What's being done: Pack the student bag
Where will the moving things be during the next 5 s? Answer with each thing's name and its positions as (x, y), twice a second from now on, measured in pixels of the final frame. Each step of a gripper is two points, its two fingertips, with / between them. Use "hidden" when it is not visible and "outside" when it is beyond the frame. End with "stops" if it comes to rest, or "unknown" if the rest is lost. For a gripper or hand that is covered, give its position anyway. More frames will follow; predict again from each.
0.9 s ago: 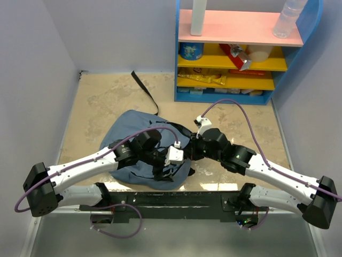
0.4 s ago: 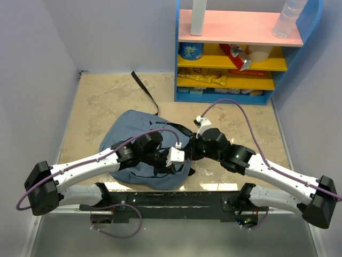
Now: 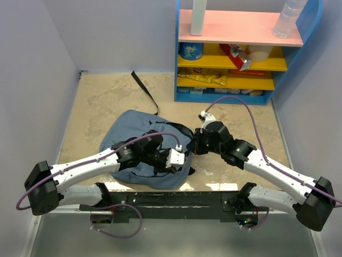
blue backpack: (146, 150) (146, 150) (145, 151) (150, 149) (160, 147) (158, 145) (156, 144) (156, 143) (157, 143) (161, 147) (165, 152)
robot's left gripper: (175, 172)/(175, 172) (175, 175)/(175, 175) (171, 181)/(171, 181) (171, 177)/(171, 177) (175, 180)/(175, 180) (170, 179)/(170, 179) (171, 178)/(168, 180) (187, 153)/(186, 170) (191, 151)/(196, 163) (197, 166)/(197, 166) (193, 185)/(193, 185)
robot's right gripper: (187, 146)/(187, 146) (190, 138)/(190, 138) (186, 126)/(186, 126) (200, 123)/(200, 123) (216, 131)/(216, 131) (209, 127)/(209, 127) (204, 123)/(204, 123) (203, 122)/(203, 122) (204, 127)/(204, 127) (203, 128)/(203, 128) (200, 126)/(200, 126)

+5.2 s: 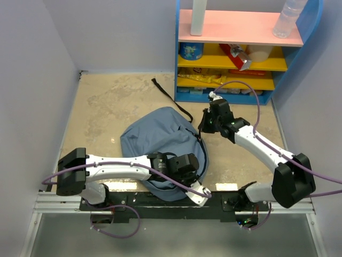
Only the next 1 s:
blue backpack: (165, 153) (163, 145) (162, 143)
robot's left gripper: (192, 185)/(192, 185) (198, 158)/(191, 176) (145, 80)/(158, 98)
robot's right gripper: (200, 126)/(200, 126) (195, 102)/(203, 103) (200, 99)/(217, 102)

